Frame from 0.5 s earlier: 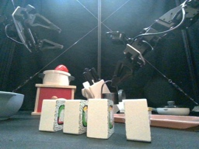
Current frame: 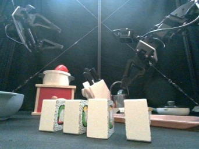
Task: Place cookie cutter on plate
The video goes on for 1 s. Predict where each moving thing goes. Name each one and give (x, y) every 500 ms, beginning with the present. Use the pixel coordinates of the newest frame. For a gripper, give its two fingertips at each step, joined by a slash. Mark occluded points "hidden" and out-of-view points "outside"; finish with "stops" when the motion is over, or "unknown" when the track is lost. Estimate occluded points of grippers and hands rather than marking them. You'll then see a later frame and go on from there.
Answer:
metal cookie cutter with arched handle: (120, 97) (122, 99) (129, 104)
right gripper: (122, 86)/(124, 87) (124, 87)/(126, 89) (123, 89)/(126, 91)

